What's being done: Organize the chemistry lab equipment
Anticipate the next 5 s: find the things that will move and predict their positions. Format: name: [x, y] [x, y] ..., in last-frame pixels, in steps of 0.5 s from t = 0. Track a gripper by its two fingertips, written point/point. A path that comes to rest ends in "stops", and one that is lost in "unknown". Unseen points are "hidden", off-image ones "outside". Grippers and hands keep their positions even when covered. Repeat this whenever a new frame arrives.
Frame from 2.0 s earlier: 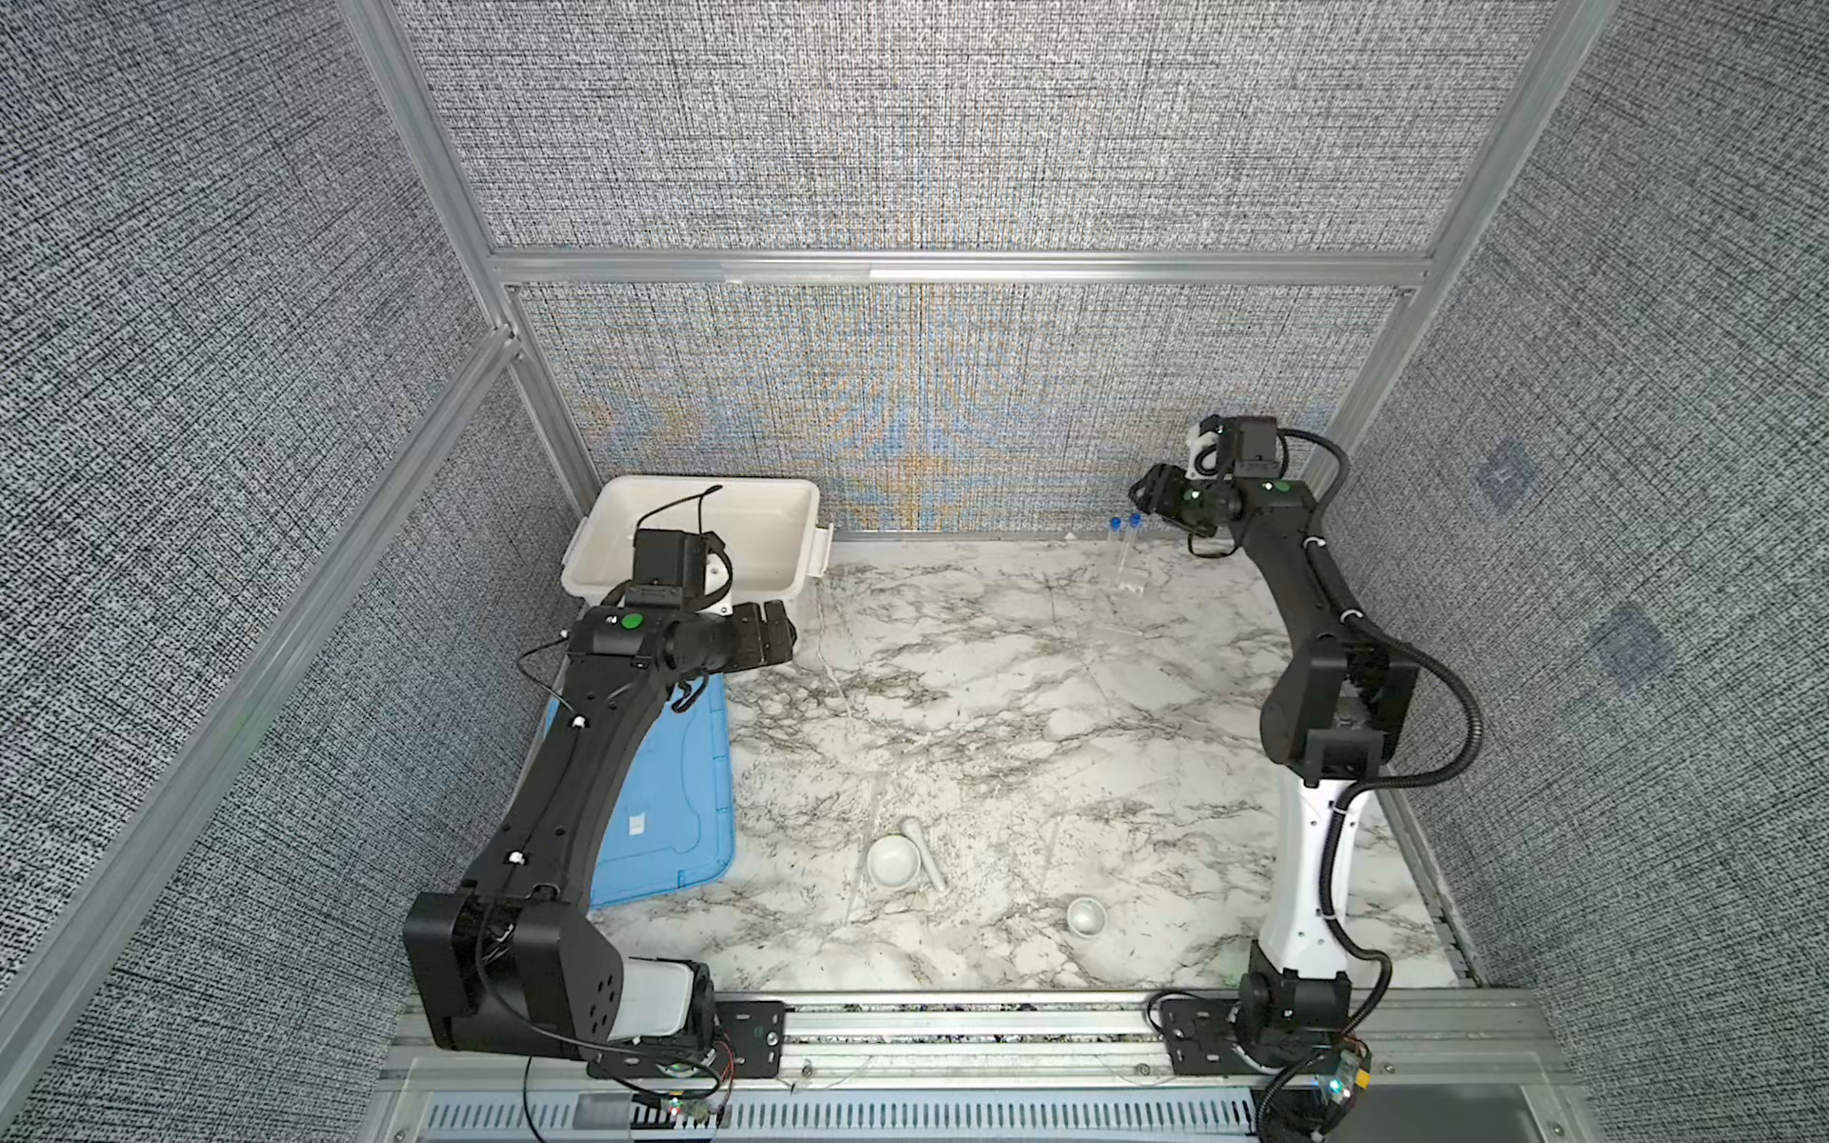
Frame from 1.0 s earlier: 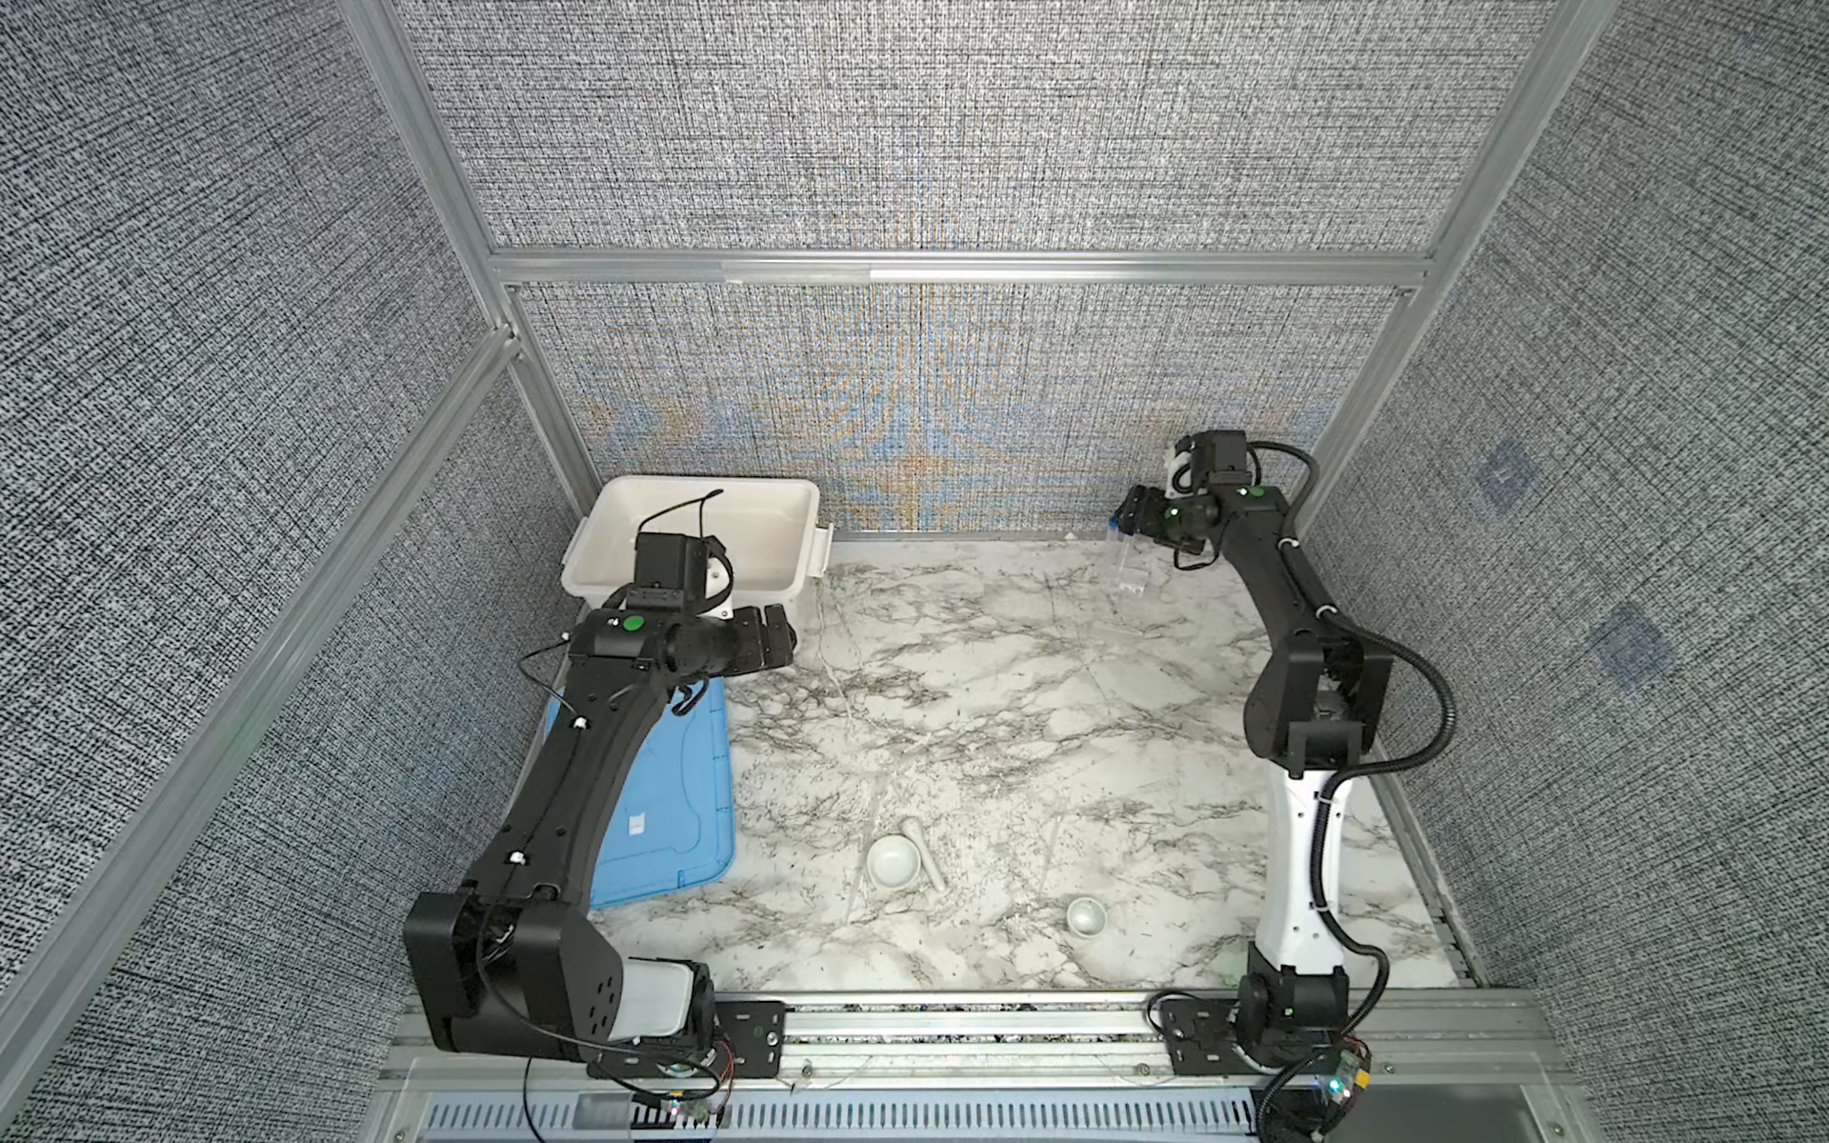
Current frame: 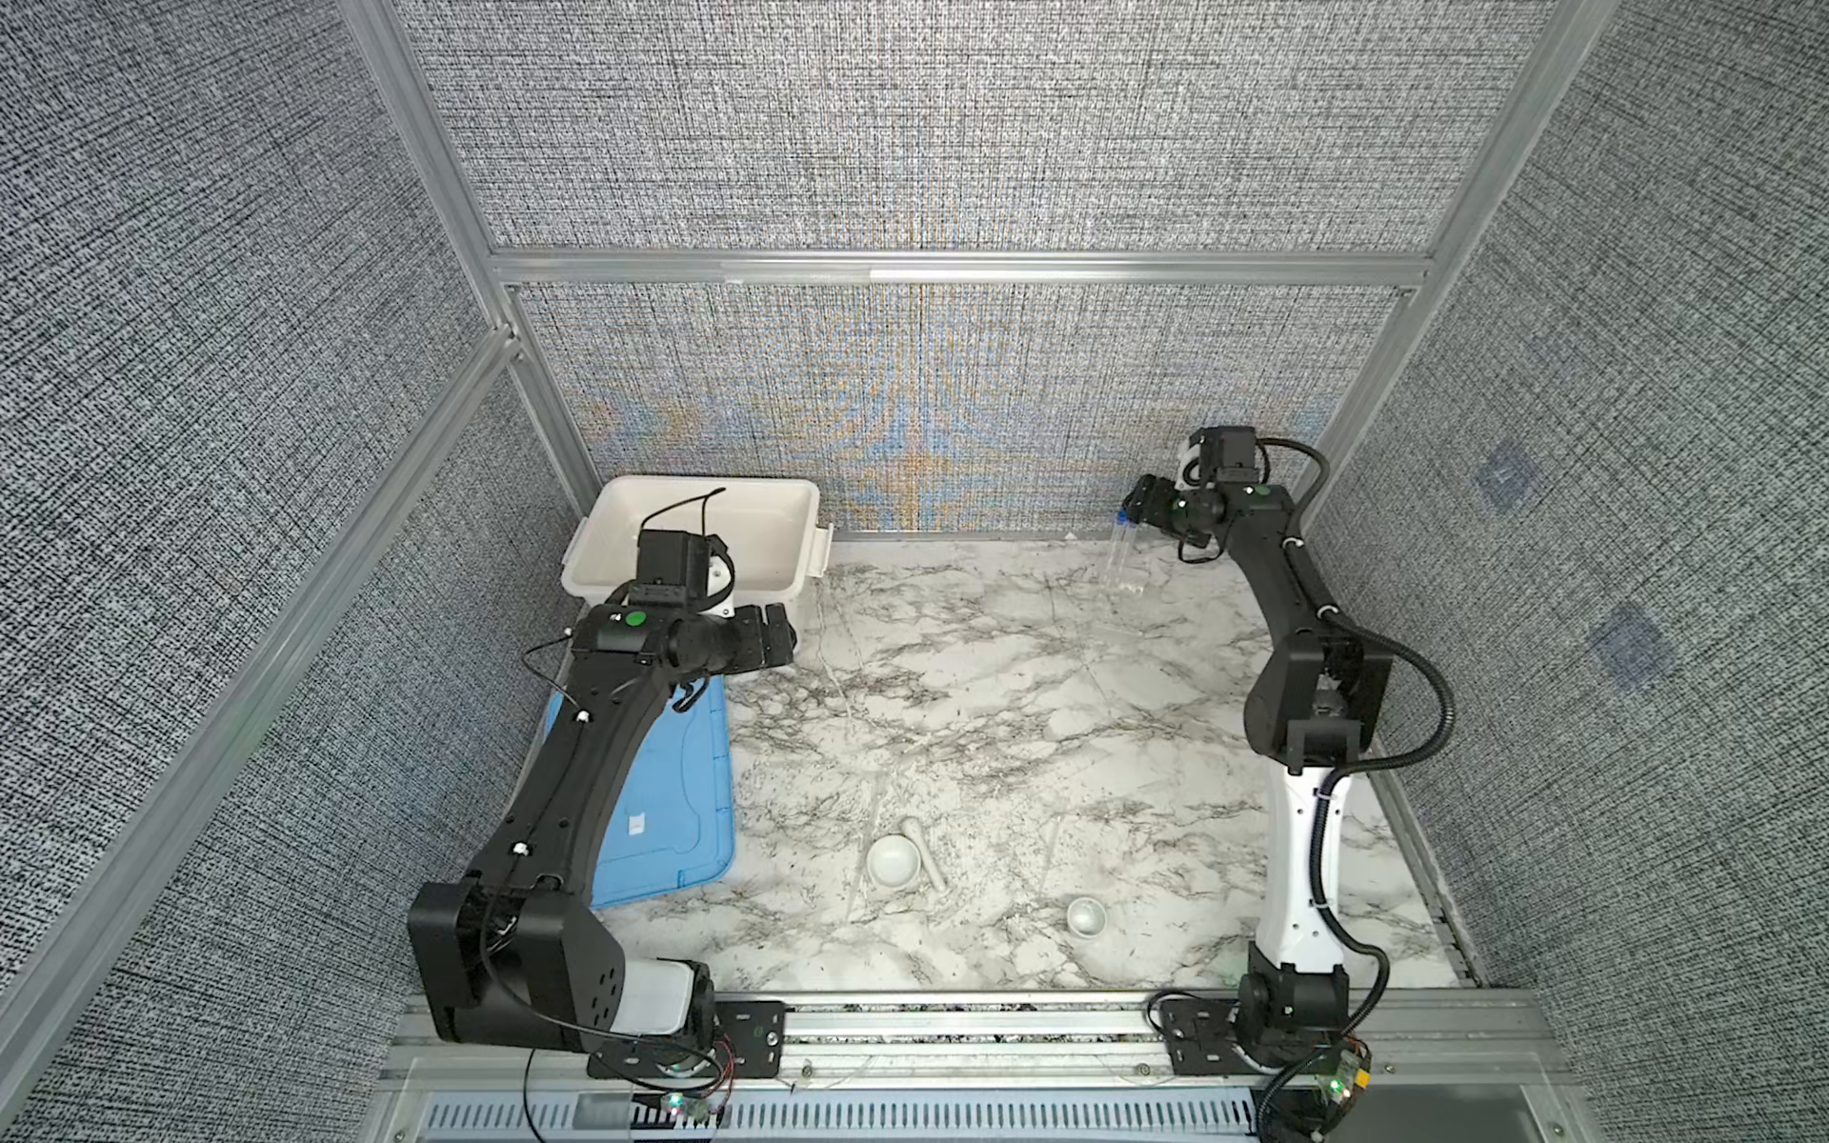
white plastic bin: [700, 557] [700, 557] [700, 557] [700, 557] [719, 562] [754, 572] [853, 606] [939, 646] [980, 670] stops
robot's left gripper: [723, 651]/[793, 638] [722, 649]/[792, 636] [724, 608]/[796, 601] [773, 584]/[825, 585] [794, 579]/[826, 584] [863, 581]/[889, 588] [956, 648]/[986, 655] [1057, 699]/[1088, 709] [1063, 684]/[1106, 700] [864, 707]/[926, 722] [788, 773]/[860, 767]
robot's right gripper: [1128, 502]/[1171, 520] [1136, 485]/[1181, 503] [1142, 507]/[1189, 530] [1122, 606]/[1170, 625] [1141, 635]/[1191, 650] [1152, 640]/[1203, 654] [1155, 684]/[1209, 697] [1185, 750]/[1260, 772] [1174, 820]/[1224, 849] [1120, 881]/[1166, 893] [1094, 924]/[1122, 925]

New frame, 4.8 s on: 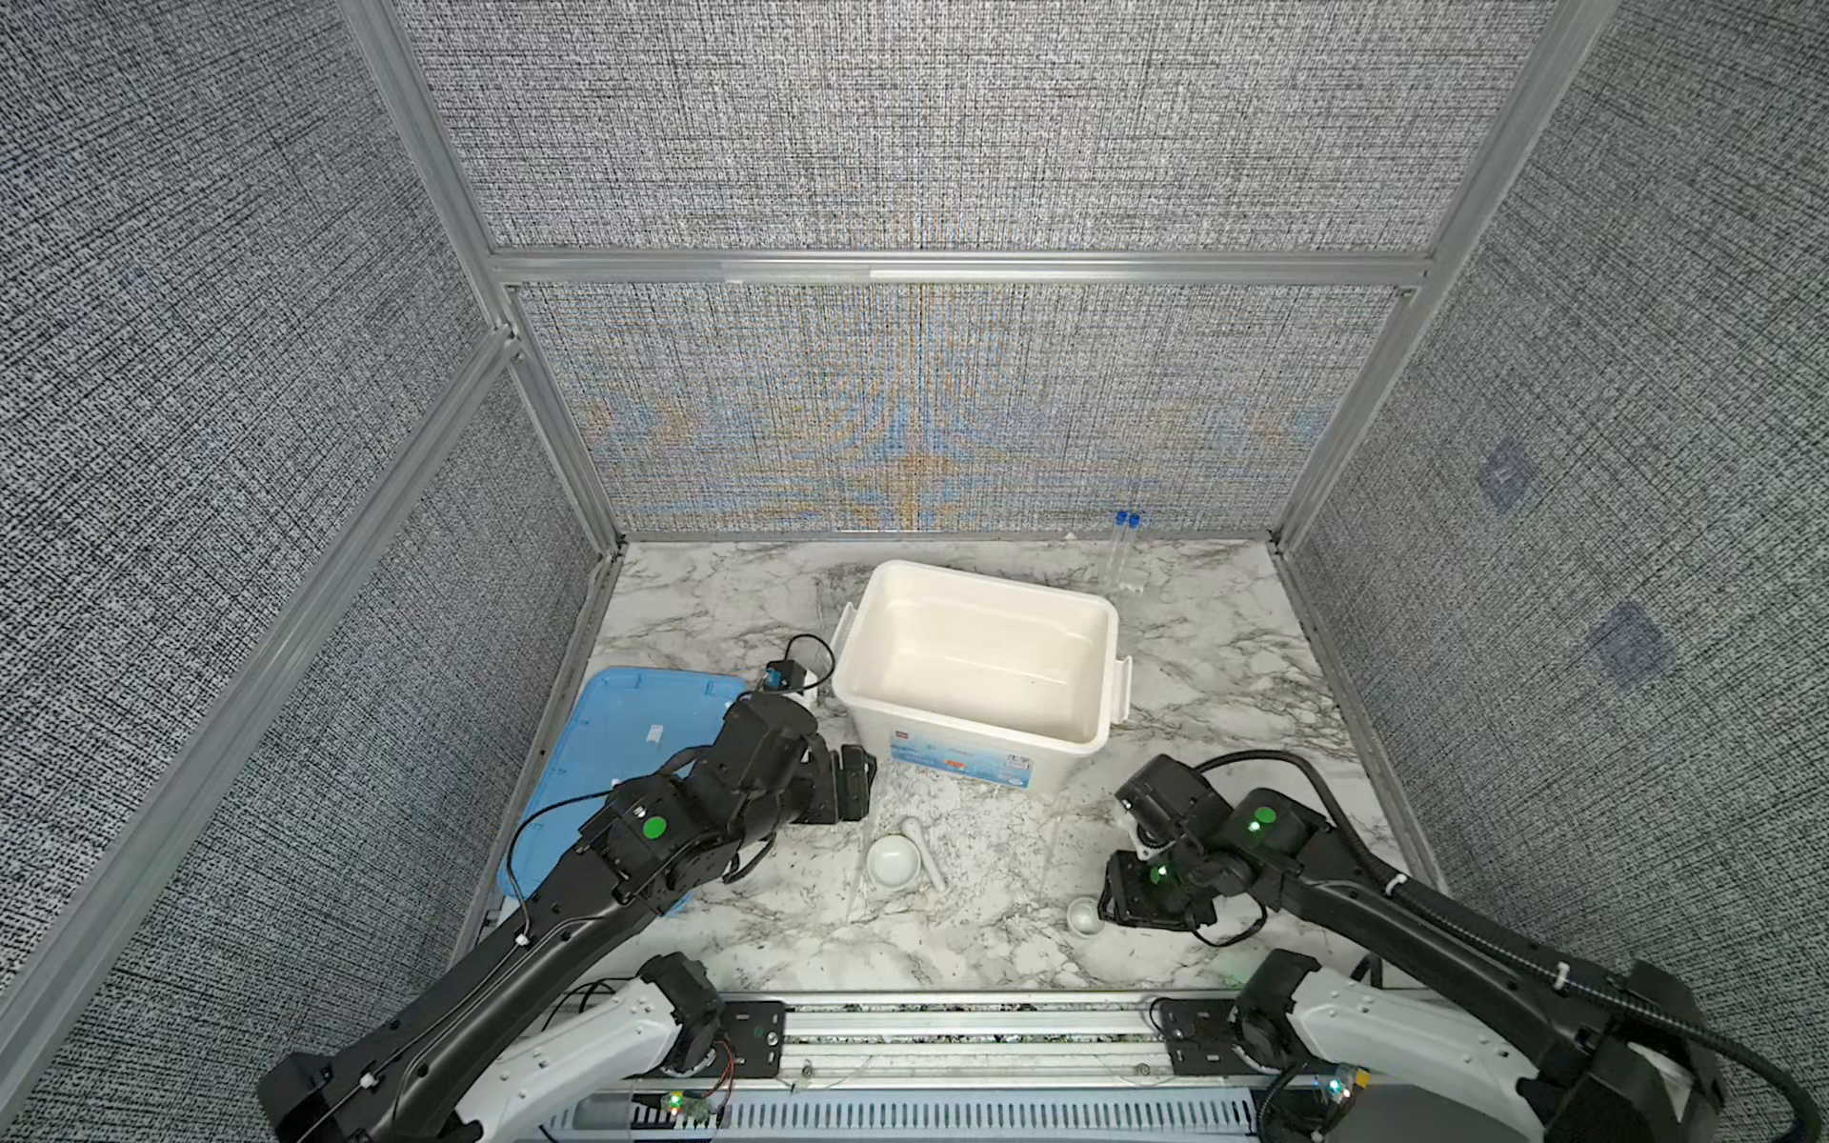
small white crucible: [1083, 914] [1083, 914] [1087, 914] [1098, 834] [1055, 712] [1034, 690] hidden hidden hidden hidden hidden
robot's left gripper: [801, 763]/[872, 763] [777, 781]/[849, 772] [772, 785]/[843, 776] [765, 794]/[836, 785] [781, 826]/[847, 815] [799, 871]/[856, 856] [816, 885]/[867, 869] [824, 878]/[874, 862] [827, 876]/[876, 861] [858, 880]/[896, 873] [864, 874]/[885, 871]
robot's right gripper: [1100, 913]/[1133, 916] [1094, 926]/[1112, 927] [1099, 922]/[1104, 922] [1111, 869]/[1116, 869] [1055, 671]/[1059, 671] [1041, 680]/[1044, 678] [1051, 720]/[1052, 717] [1050, 734]/[1052, 725] [1050, 707]/[1054, 689] [1057, 705]/[1064, 681] [1060, 712]/[1070, 686]

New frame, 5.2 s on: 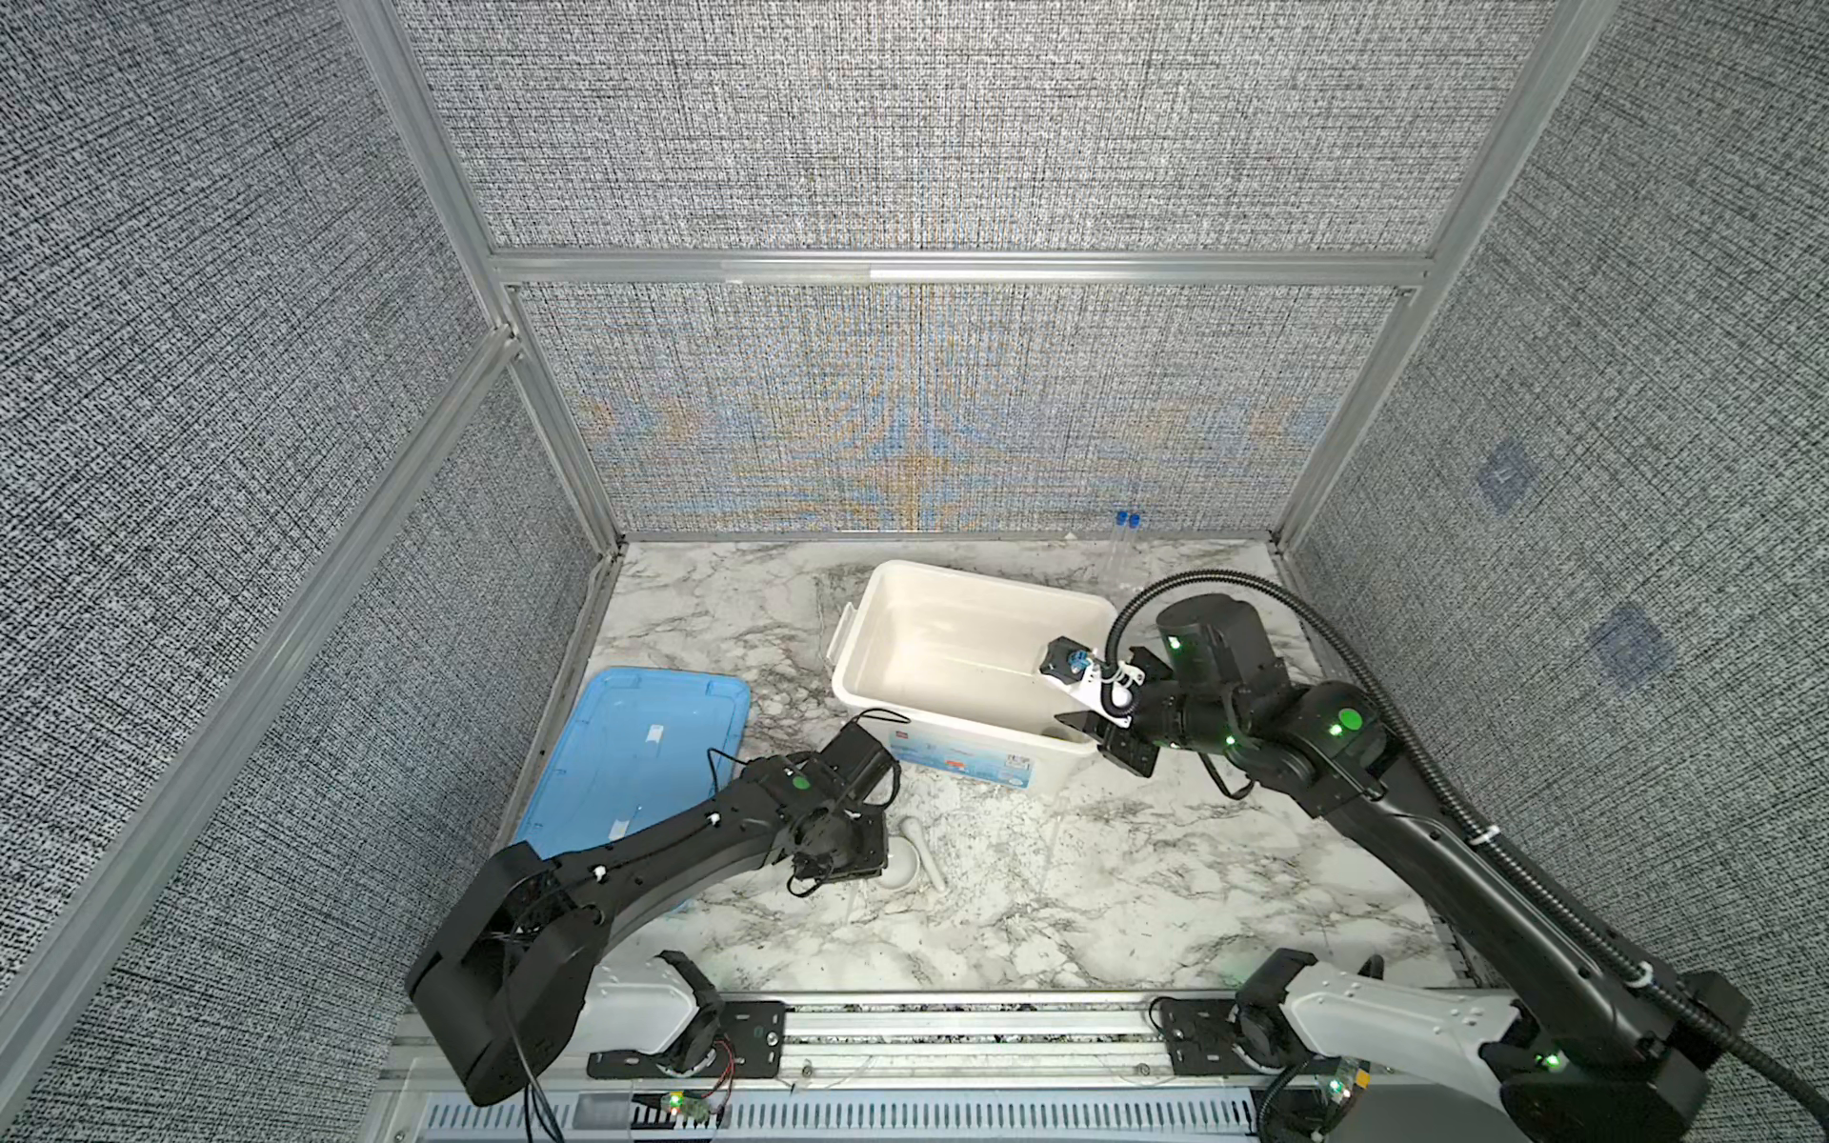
white mortar bowl: [892, 860] [892, 860] [897, 849] [905, 777] [928, 685] [949, 672] [952, 674] [946, 674] [915, 674] [905, 689] [903, 703]
robot's left gripper: [856, 868]/[881, 865] [867, 870]/[886, 867] [875, 861]/[882, 860] [892, 793]/[897, 792] [903, 670]/[907, 670] [937, 670]/[941, 670] [935, 675]/[940, 675] [909, 669]/[947, 666] [827, 669]/[885, 661] [760, 744]/[822, 729] [754, 799]/[814, 781]
robot's right gripper: [1059, 715]/[1069, 689] [1059, 721]/[1068, 695] [1057, 727]/[1066, 701] [1066, 700]/[1080, 672] [1038, 648]/[1078, 628] [972, 674]/[996, 677] [976, 673]/[981, 674] [965, 670]/[967, 670] [932, 664]/[934, 664] [925, 695]/[927, 695] [924, 708]/[926, 709]

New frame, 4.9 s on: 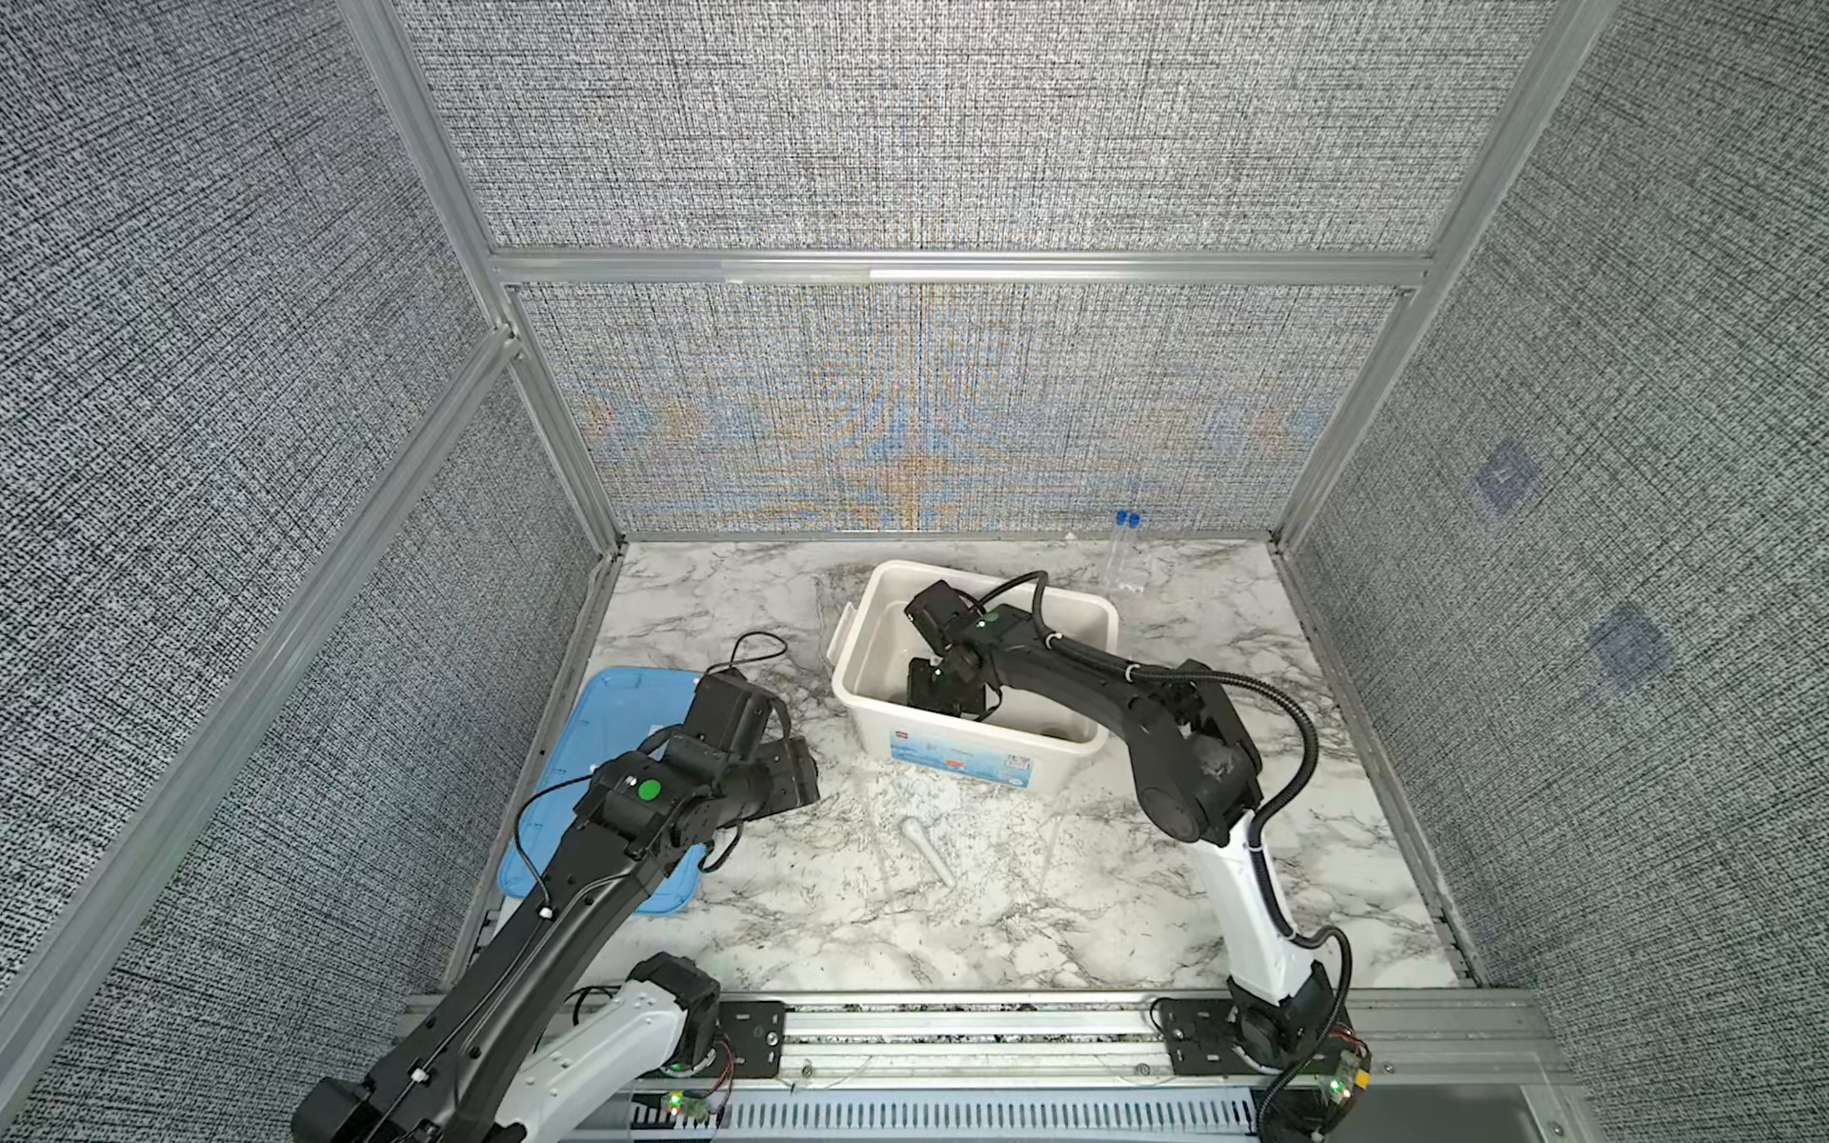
white pestle: [926, 849] [926, 849] [926, 849] [926, 849] [926, 849] [926, 849] hidden hidden [1008, 665] [992, 687] [980, 705]
robot's left gripper: [753, 786]/[814, 769] [778, 834]/[832, 811] [782, 826]/[837, 802] [746, 810]/[806, 778] [730, 809]/[788, 772] [731, 813]/[789, 777] [732, 812]/[789, 776] [748, 818]/[801, 780] stops
robot's right gripper: [925, 708]/[927, 708] [914, 692]/[931, 694] [924, 658]/[951, 659] [918, 794]/[943, 774] [909, 853]/[932, 828] [906, 850]/[927, 827] [907, 841]/[918, 831] [930, 707]/[939, 701] [1004, 641]/[1011, 636] [995, 688]/[1001, 683] [984, 706]/[990, 701]

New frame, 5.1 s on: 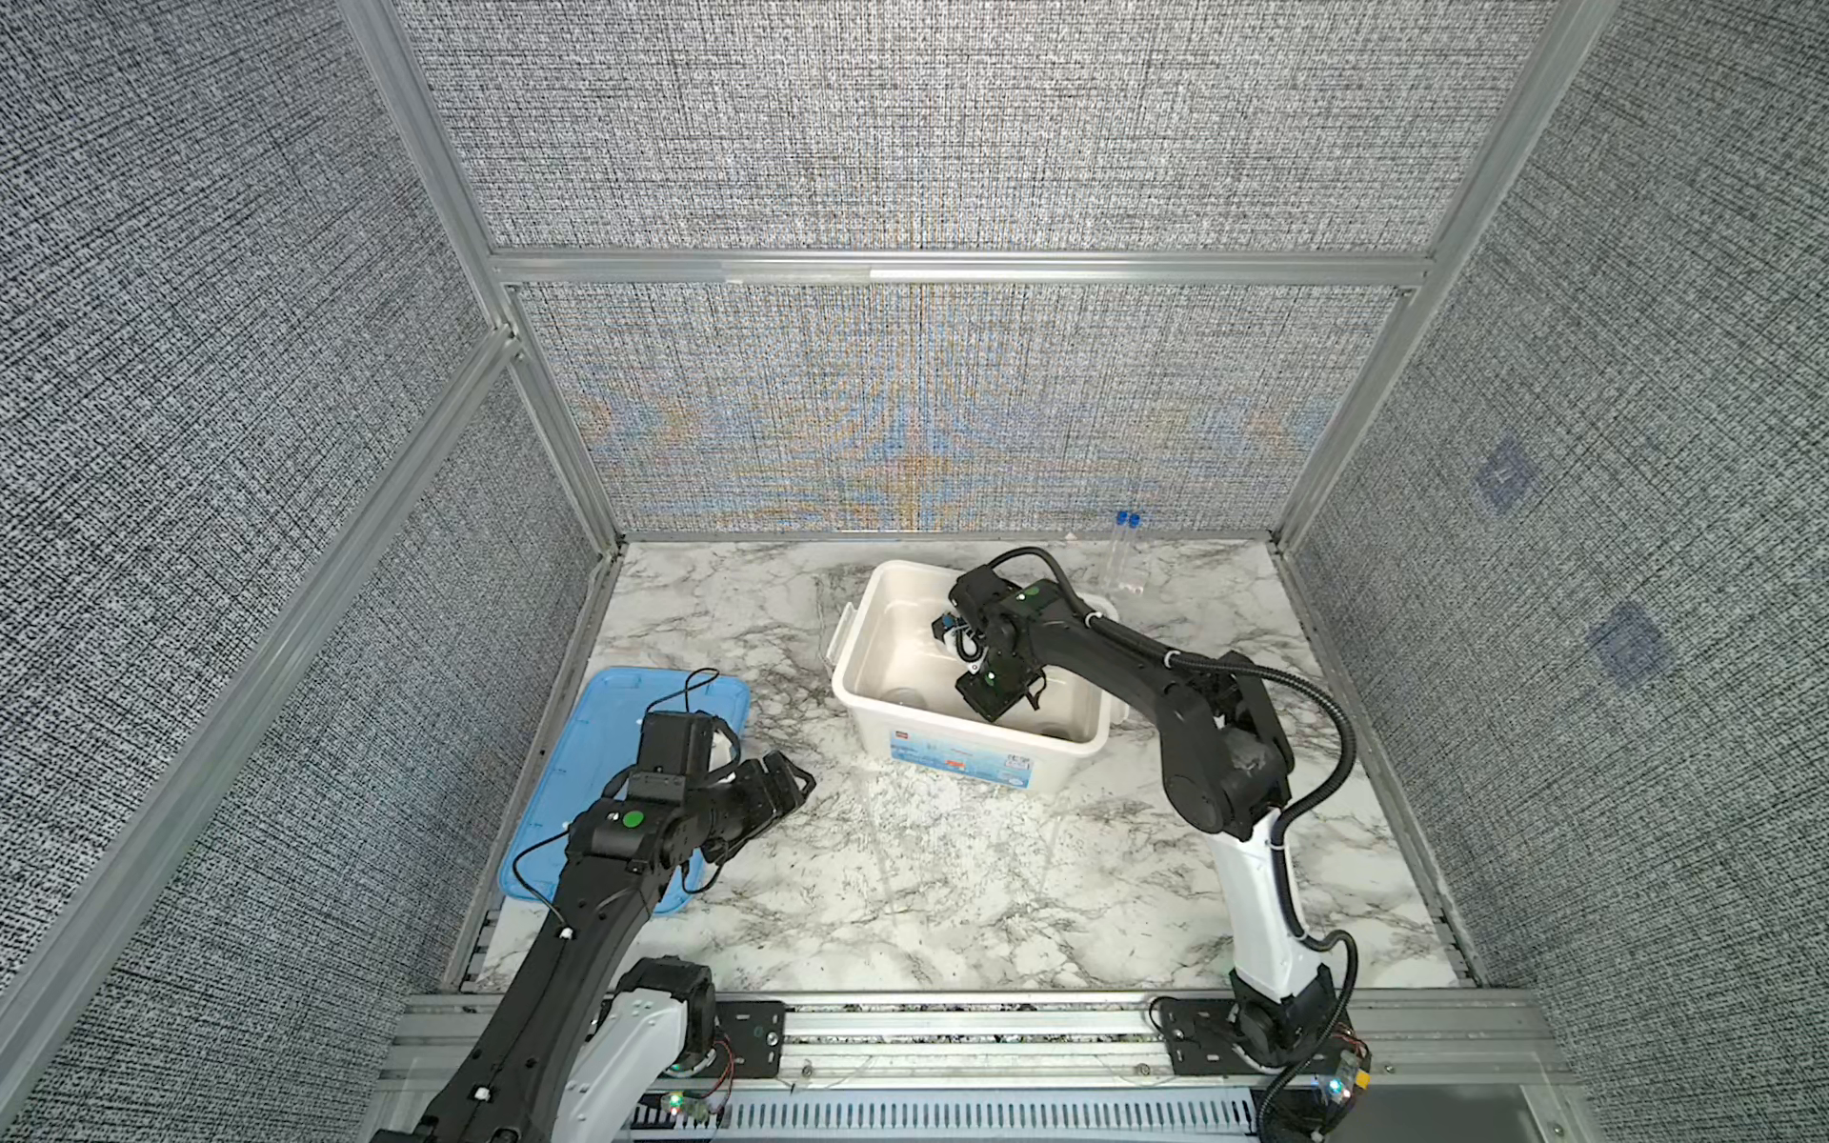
clear plastic pipette: [866, 843] [866, 843] [866, 843] [866, 843] [866, 843] [867, 848] [882, 827] [953, 716] [985, 665] [980, 661] [969, 675]
robot's left gripper: [762, 820]/[812, 783] [760, 827]/[811, 789] [710, 833]/[771, 788] [651, 832]/[723, 778] [672, 847]/[737, 790] [683, 837]/[748, 782] [683, 824]/[749, 771] [712, 829]/[779, 784] [734, 826]/[798, 783] [737, 845]/[798, 799] [740, 852]/[801, 803]
robot's right gripper: [983, 709]/[989, 704] [977, 687]/[996, 672] [973, 690]/[997, 669] [883, 847]/[905, 819] [874, 871]/[896, 846] [883, 857]/[887, 852] [885, 835]/[886, 834] [949, 689]/[950, 688] [1000, 634]/[1001, 633] [988, 636]/[989, 635] [976, 645]/[979, 637]

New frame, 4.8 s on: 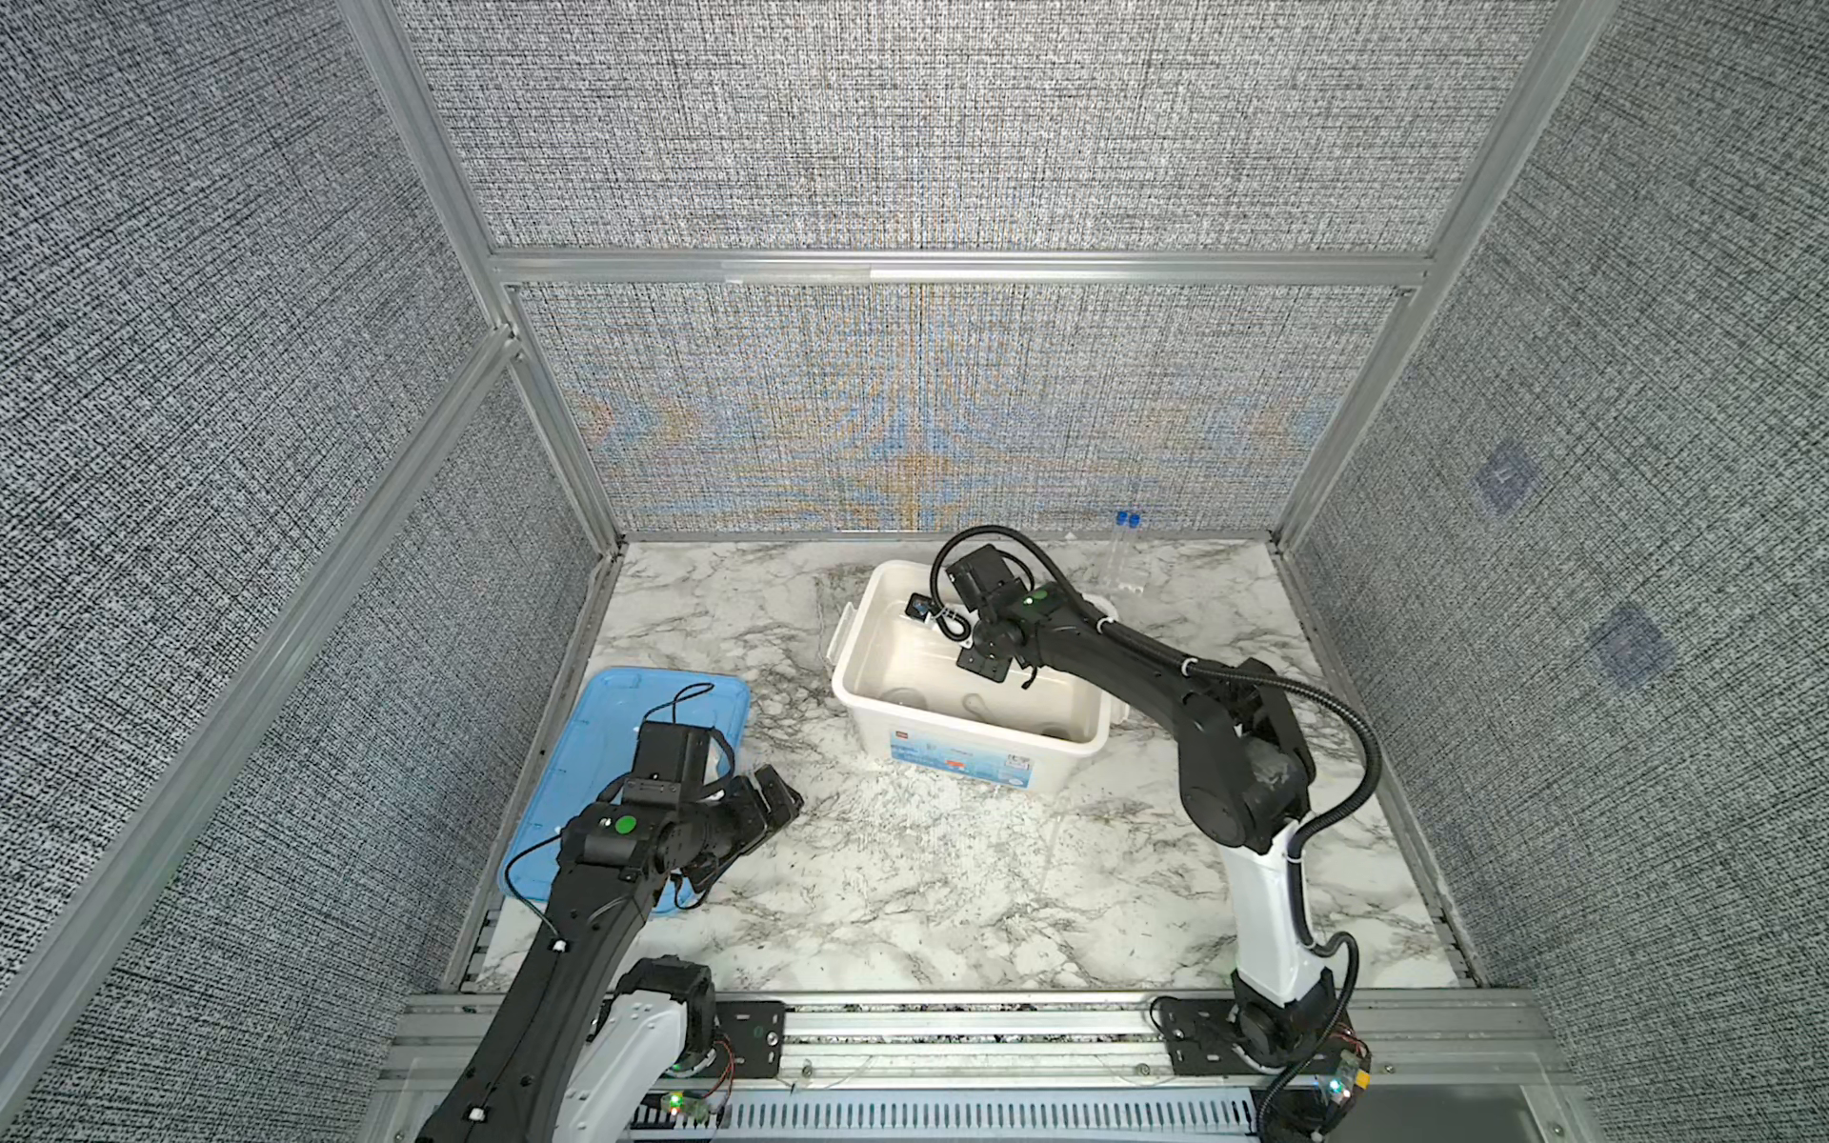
clear plastic pipette: [972, 669] [964, 686] [957, 703] stops
robot's left gripper: [739, 850]/[800, 802] [741, 840]/[801, 793] [734, 818]/[797, 774] [719, 819]/[779, 769] [728, 828]/[787, 778] [735, 829]/[791, 779] stops
robot's right gripper: [980, 642]/[981, 639] [964, 631]/[973, 609] [1063, 595]/[1096, 579] [1061, 857]/[1092, 843] [1039, 898]/[1073, 884] [1038, 880]/[1053, 874] [1057, 907]/[1061, 906] [1018, 933]/[1021, 930] [977, 937]/[993, 914] [944, 904]/[957, 883] [951, 885]/[954, 879]

